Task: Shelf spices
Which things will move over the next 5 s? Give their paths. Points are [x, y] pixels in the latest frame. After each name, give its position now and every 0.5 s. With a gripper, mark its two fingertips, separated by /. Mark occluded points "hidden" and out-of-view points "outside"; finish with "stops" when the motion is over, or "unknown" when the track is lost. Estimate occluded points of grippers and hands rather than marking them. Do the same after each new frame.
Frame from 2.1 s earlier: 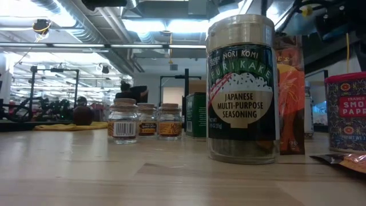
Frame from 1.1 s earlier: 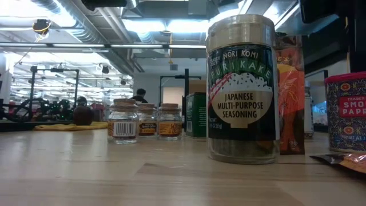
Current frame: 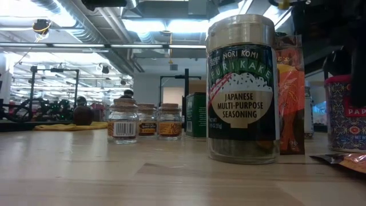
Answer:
smoked paprika tin: [351, 113] [354, 87] [284, 5] hidden hidden hidden hidden hidden hidden hidden hidden
robot's right gripper: [331, 106]/[323, 111] [348, 82]/[337, 91] outside [244, 27]/[252, 28] [226, 42]/[235, 44] [244, 57]/[255, 57] [242, 62]/[259, 61] [223, 40]/[238, 44] [215, 63]/[232, 62] [221, 69]/[238, 67] [228, 75]/[246, 71]

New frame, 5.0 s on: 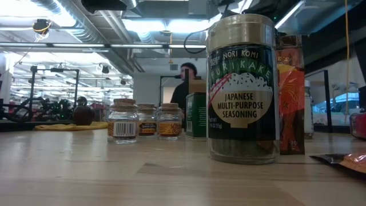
robot's right gripper: [228, 75]/[246, 71] [236, 75]/[253, 70] [244, 79]/[261, 73] [247, 80]/[264, 74] [248, 79]/[266, 73] [246, 75]/[263, 69] [226, 48]/[239, 46] [285, 18]/[290, 32] [359, 68]/[354, 66] outside/[365, 102] outside/[360, 110]

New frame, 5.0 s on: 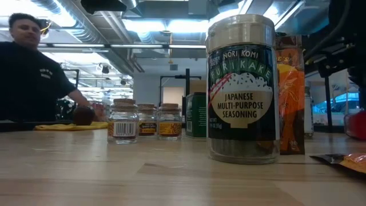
spice tin with red lid: [359, 125] [353, 126] [350, 127] [350, 127] [350, 127] [350, 127] [350, 127] [350, 127] [349, 127] [348, 128] [346, 128]
robot's right gripper: outside/[360, 110] [335, 93]/[335, 99] [323, 73]/[325, 82] [326, 70]/[316, 80] [341, 73]/[300, 76] [330, 65]/[293, 71] [350, 77]/[301, 81] outside/[312, 86] outside/[309, 99] outside/[313, 111] [365, 111]/[302, 104]

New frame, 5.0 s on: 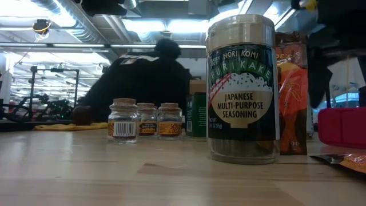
spice tin with red lid: [346, 128] [347, 128] [350, 128] [346, 111] [342, 95] [306, 30] [276, 7] [270, 14] hidden hidden hidden
robot's left gripper: [126, 12]/[125, 4] [126, 12]/[125, 4] [126, 12]/[125, 4] [126, 13]/[124, 5] [126, 13]/[124, 5] [126, 13]/[125, 5] [126, 13]/[125, 5] [128, 9]/[126, 1] [128, 9]/[126, 1] [128, 10]/[126, 2] [132, 20]/[131, 14]
robot's right gripper: [365, 111]/[302, 104] [359, 114]/[301, 105] outside/[318, 112] outside/[329, 131] [340, 119]/[306, 113] [294, 37]/[274, 45] [253, 6]/[259, 5] [256, 36]/[272, 37] [239, 52]/[255, 54] [245, 62]/[259, 64] [241, 63]/[259, 65]

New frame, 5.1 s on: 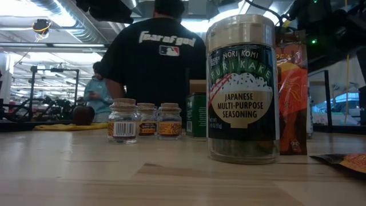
robot's right gripper: [241, 63]/[260, 65] [243, 56]/[260, 60] [248, 54]/[266, 55] [251, 54]/[270, 54] [245, 24]/[265, 26] [262, 42]/[284, 41] [267, 51]/[289, 46] [269, 56]/[292, 49] [265, 61]/[286, 53] [255, 37]/[276, 33] [245, 57]/[263, 54]

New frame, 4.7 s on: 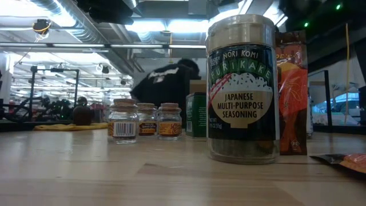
robot's right gripper: [252, 45]/[271, 41] [247, 60]/[266, 56] [260, 56]/[282, 48] [263, 55]/[285, 47] [259, 51]/[281, 41] [246, 56]/[264, 49] [237, 60]/[252, 58] [228, 27]/[243, 27] [240, 36]/[252, 36] [261, 49]/[262, 48] [257, 59]/[257, 59]

